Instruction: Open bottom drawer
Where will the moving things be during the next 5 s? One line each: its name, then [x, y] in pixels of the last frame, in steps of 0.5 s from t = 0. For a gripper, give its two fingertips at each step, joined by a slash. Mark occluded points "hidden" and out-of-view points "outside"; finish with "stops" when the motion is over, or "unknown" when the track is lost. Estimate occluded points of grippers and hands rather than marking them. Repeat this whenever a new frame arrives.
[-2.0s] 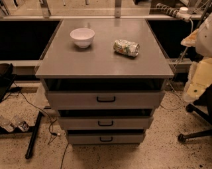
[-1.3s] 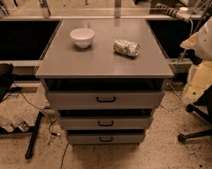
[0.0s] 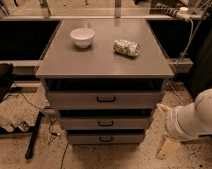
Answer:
robot gripper with yellow fingers: [157, 105]/[160, 157] [153, 108]/[155, 159] [146, 116]/[146, 163] [142, 124]/[140, 166] [140, 129]/[135, 166] [138, 129]/[134, 165] [137, 129]/[132, 164] [138, 126]/[134, 158] [140, 125]/[135, 155] [141, 125]/[135, 155] [138, 126]/[134, 156]

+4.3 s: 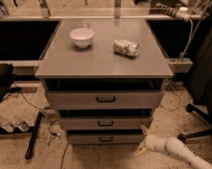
robot gripper with yellow fingers: [141, 125]/[135, 155] [139, 126]/[134, 156] [137, 127]/[133, 157] [135, 128]/[133, 158] [137, 131]/[135, 161] [137, 133]/[135, 163] [136, 132]/[133, 160] [134, 130]/[130, 157] [133, 129]/[129, 154] stops

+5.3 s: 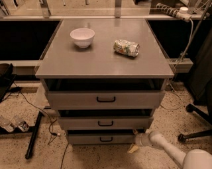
gray drawer with black handle: [106, 138] [106, 139] [106, 140] [106, 140] [106, 140] [106, 140] [106, 140] [106, 141] [106, 142] [106, 144] [106, 144]
robot gripper with yellow fingers: [133, 129]/[128, 152] [132, 131]/[128, 149] [130, 133]/[128, 145] [129, 135]/[128, 143] [129, 135]/[128, 143] [129, 134]/[128, 144] [132, 134]/[130, 151] [136, 135]/[132, 156] [136, 138]/[133, 151] [135, 142]/[134, 148] [135, 143]/[134, 149]

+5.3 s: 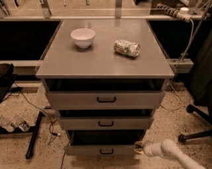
robot gripper with yellow fingers: [135, 143]/[134, 150] [134, 143]/[134, 149] [135, 140]/[133, 155] [136, 139]/[133, 159] [135, 141]/[133, 153] [135, 147]/[134, 155] [135, 150]/[134, 156] [135, 149]/[134, 156] [133, 149]/[133, 155] [133, 143]/[130, 165] [133, 142]/[131, 168]

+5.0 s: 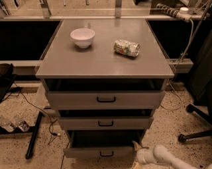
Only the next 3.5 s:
gray drawer with black handle: [106, 146] [106, 146] [106, 148] [107, 150] stops
robot gripper with yellow fingers: [133, 142]/[131, 168] [132, 144]/[129, 167] [130, 149]/[129, 159] [130, 153]/[130, 161] [131, 153]/[130, 161] [131, 153]/[130, 163] [132, 152]/[130, 168] [138, 152]/[135, 168]

